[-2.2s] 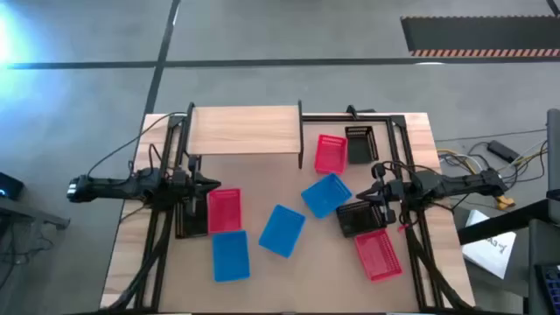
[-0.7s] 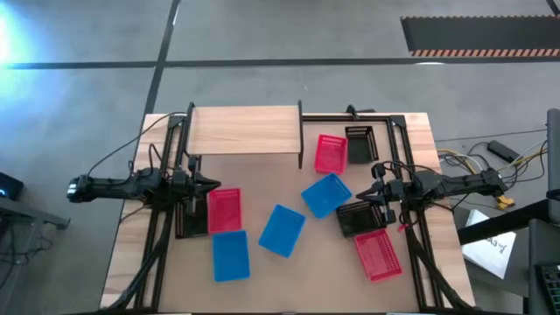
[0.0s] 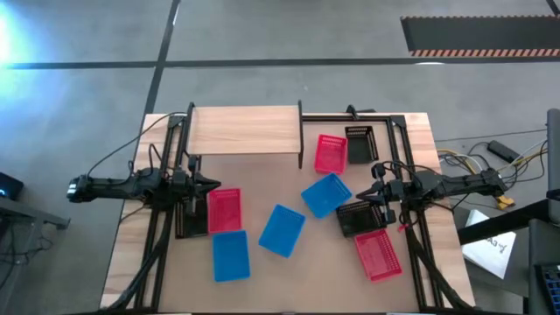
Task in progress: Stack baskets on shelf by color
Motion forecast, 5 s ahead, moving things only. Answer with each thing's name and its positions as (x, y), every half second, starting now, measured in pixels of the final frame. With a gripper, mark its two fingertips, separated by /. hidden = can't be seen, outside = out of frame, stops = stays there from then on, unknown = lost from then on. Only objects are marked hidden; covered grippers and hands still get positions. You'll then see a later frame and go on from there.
robot's left gripper: (223, 185)/(223, 185) (218, 178)/(218, 179) (233, 186)/(233, 186) (228, 208)/(228, 209) (224, 225)/(224, 235) (244, 233)/(244, 243) (240, 229)/(240, 239) (248, 224)/(249, 234) (246, 220)/(248, 229) (252, 223)/(254, 233) (242, 220)/(244, 229)

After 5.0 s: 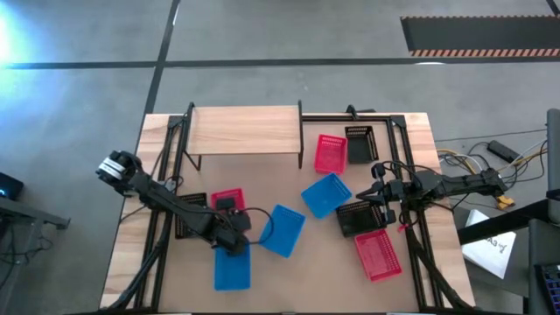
red plastic basket: (229, 211) (225, 205) (232, 197) (240, 171) (214, 126) (205, 131) (204, 130) (203, 123) stops
robot's left gripper: (242, 220)/(244, 229) (232, 217)/(233, 224) (237, 224)/(237, 224) (250, 187)/(250, 187) (221, 143)/(221, 143) (211, 148)/(211, 148) (205, 142)/(205, 146) (195, 131)/(198, 139) (212, 155)/(214, 163) (245, 218)/(245, 223) (254, 220)/(255, 225)

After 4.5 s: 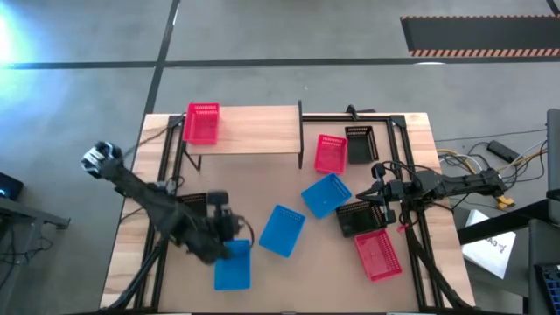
blue plastic basket: (282, 231) (282, 231) (282, 231) (282, 231) (282, 231) (282, 231) (282, 231) (282, 230) (281, 223) (264, 181) (248, 132)
robot's left gripper: (245, 218)/(245, 223) (254, 220)/(255, 225) (242, 208)/(243, 214) (244, 212)/(245, 218) (248, 217)/(249, 223) (250, 219)/(251, 225) (251, 232)/(251, 238) (244, 229)/(245, 234) (233, 247)/(233, 253) (223, 245)/(224, 251) (223, 238)/(224, 244)
robot's right gripper: (355, 198)/(355, 198) (355, 198)/(355, 198) (358, 194)/(358, 194) (360, 195)/(360, 195) (337, 195)/(337, 195) (320, 221)/(323, 213) (288, 259)/(289, 248) (271, 254)/(273, 245) (283, 244)/(283, 244) (262, 195)/(262, 195) (245, 147)/(245, 147)

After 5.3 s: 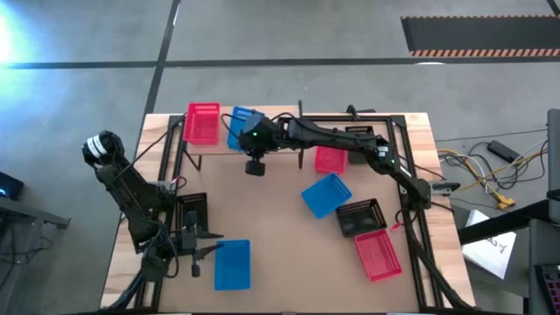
robot's left gripper: (223, 238)/(224, 244) (223, 238)/(224, 244) (223, 238)/(224, 244) (223, 238)/(224, 244) (223, 239)/(224, 245) (224, 239)/(224, 245) (227, 250)/(228, 256) (225, 266)/(224, 273) (195, 235)/(197, 239) (188, 228)/(193, 239) (192, 231)/(194, 235)
robot's right gripper: (244, 146)/(244, 146) (243, 148)/(243, 143) (243, 139)/(245, 133) (243, 137)/(244, 136) (245, 143)/(246, 138) (245, 141)/(245, 137) (254, 195)/(253, 191) (287, 231)/(287, 229) (314, 230)/(314, 228) (319, 228)/(320, 226) (319, 230)/(320, 228)

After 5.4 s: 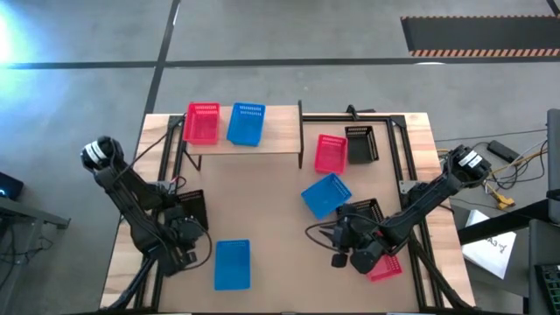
black plastic basket: (191, 213) (203, 211) (257, 204) (277, 204) (289, 167) (287, 143) (283, 124) stops
robot's left gripper: (195, 231)/(197, 238) (204, 233)/(204, 233) (262, 223)/(262, 223) (277, 223)/(277, 223) (289, 193)/(289, 193) (283, 143)/(283, 143) (285, 140)/(285, 140) (286, 129)/(288, 138) (270, 176)/(271, 186) (257, 232)/(257, 242) (255, 231)/(255, 241)
robot's right gripper: (320, 230)/(320, 228) (325, 235)/(325, 233) (324, 235)/(324, 233) (317, 233)/(318, 231) (318, 238)/(319, 234) (318, 238)/(319, 234) (318, 238)/(319, 234) (319, 240)/(320, 236) (337, 243)/(338, 240) (354, 273)/(354, 266) (381, 292)/(380, 283)

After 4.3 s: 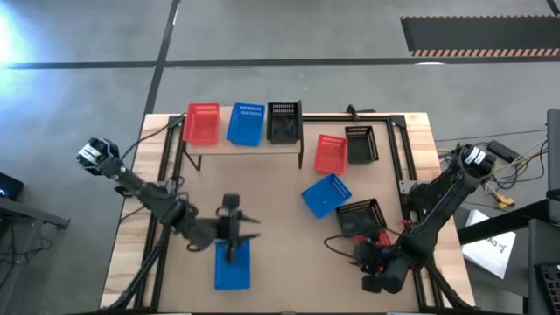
red plastic basket: (378, 255) (378, 256) (378, 257) (366, 267) (321, 250) (257, 214) (242, 206) (233, 202) stops
robot's left gripper: (261, 223)/(261, 233) (256, 231)/(255, 241) (255, 232)/(254, 242) (232, 243)/(231, 254) (226, 231)/(228, 242) (219, 230)/(222, 241) (219, 229)/(222, 240) (212, 231)/(215, 241) (244, 221)/(246, 231) (239, 218)/(241, 226) (242, 213)/(244, 217)
robot's right gripper: (351, 265)/(351, 261) (370, 285)/(370, 275) (388, 289)/(388, 281) (381, 287)/(381, 287) (320, 284)/(320, 284) (261, 233)/(261, 233) (231, 219)/(232, 216) (258, 221)/(258, 216) (307, 226)/(307, 224) stops

